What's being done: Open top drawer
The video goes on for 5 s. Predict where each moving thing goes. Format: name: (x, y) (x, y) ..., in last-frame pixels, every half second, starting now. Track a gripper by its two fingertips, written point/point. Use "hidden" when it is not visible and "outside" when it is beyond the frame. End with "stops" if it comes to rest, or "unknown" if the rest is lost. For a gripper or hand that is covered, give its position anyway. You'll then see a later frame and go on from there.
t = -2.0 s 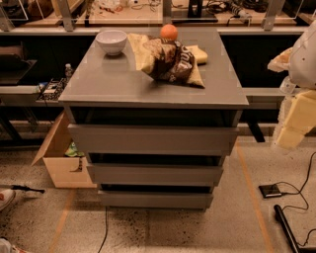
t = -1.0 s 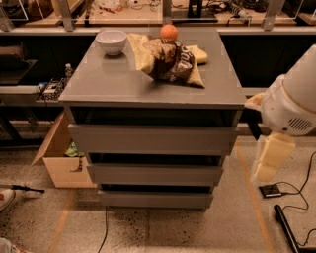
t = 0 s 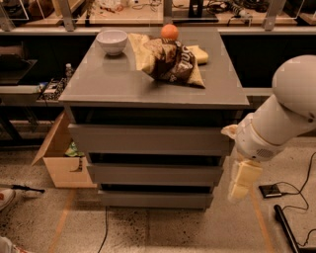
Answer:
grey top drawer: (154, 119) (154, 119) (154, 119) (154, 119) (154, 119) (154, 119) (154, 119) (154, 119) (154, 119) (153, 127) (153, 134)
robot gripper: (222, 131)/(234, 200) (210, 131)/(221, 193) (202, 125)/(211, 185) (200, 119)/(206, 176) (203, 112)/(206, 166) (204, 113)/(206, 166) (206, 115)/(207, 167) (205, 117)/(205, 163) (205, 124)/(203, 154) (209, 136)/(208, 156) (214, 147)/(213, 161)

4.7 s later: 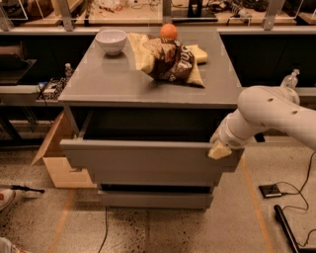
grey top drawer: (153, 129) (153, 136) (152, 141) (152, 141) (152, 143) (152, 147) (152, 149) stops
robot gripper: (211, 141)/(210, 156) (216, 150)/(214, 164) (219, 156)/(218, 169) (219, 157)/(218, 169) (220, 160)/(219, 173) (223, 164)/(222, 178) (225, 168)/(223, 183) (226, 170)/(224, 185) (226, 170)/(224, 185) (232, 165)/(225, 189) (240, 151)/(226, 193)

